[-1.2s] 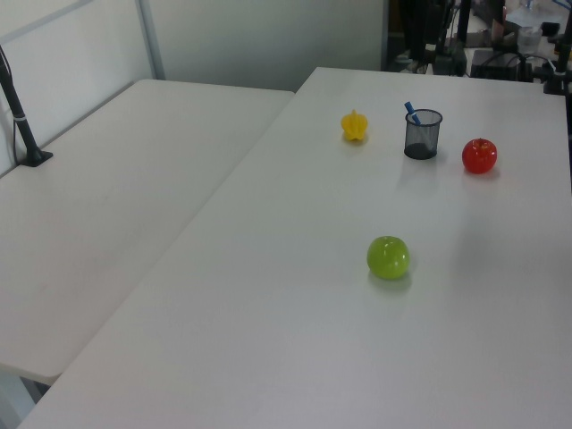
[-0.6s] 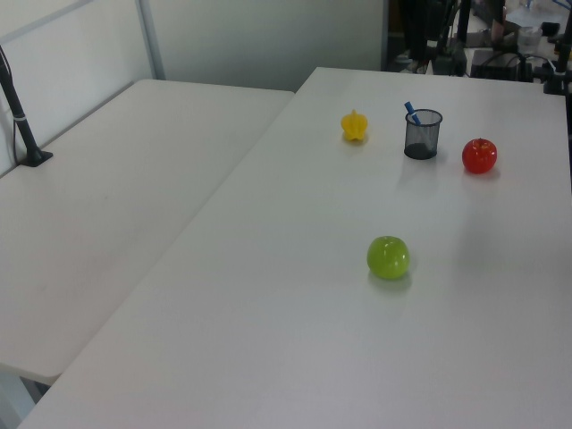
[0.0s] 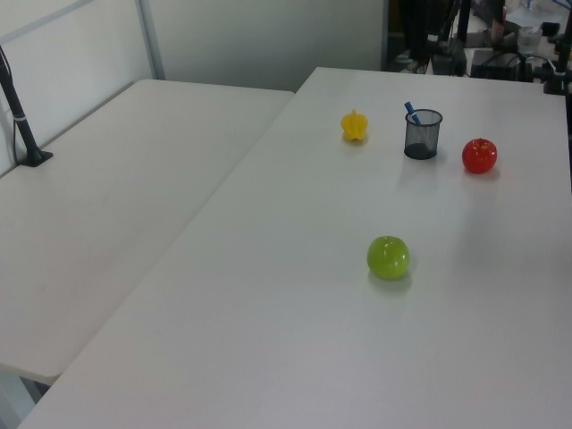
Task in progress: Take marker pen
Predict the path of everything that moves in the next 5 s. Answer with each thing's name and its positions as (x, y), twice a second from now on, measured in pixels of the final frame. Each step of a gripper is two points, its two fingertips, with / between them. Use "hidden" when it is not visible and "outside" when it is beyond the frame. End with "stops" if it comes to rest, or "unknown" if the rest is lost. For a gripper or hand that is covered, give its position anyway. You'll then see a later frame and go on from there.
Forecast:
blue and white marker pen: (419, 128) (419, 128) (419, 128) (419, 128) (419, 128) (419, 128) (419, 128) (423, 126) (424, 110) (427, 78) (422, 70)
black robot gripper: (430, 48)/(440, 43) (415, 47)/(427, 40) (411, 56)/(422, 48) (409, 74)/(420, 64) (406, 89)/(416, 79) (403, 103)/(413, 92) (403, 111)/(411, 101) (406, 109)/(410, 104) (408, 92)/(412, 87) (413, 58)/(418, 54) (409, 47)/(413, 43)

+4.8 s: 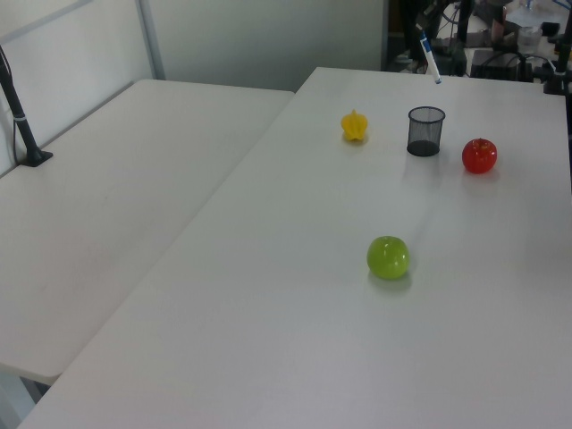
blue and white marker pen: (430, 59) (410, 88) (390, 133) (377, 182) (366, 205) (359, 219) (355, 230) stops
black robot gripper: (418, 37)/(423, 33) (393, 64)/(398, 60) (369, 110)/(375, 106) (353, 159)/(360, 155) (342, 184)/(348, 179) (328, 198)/(337, 190) (329, 188)/(343, 172) (360, 139)/(375, 123) (396, 102)/(413, 88) (429, 78)/(445, 66) (435, 66)/(448, 55)

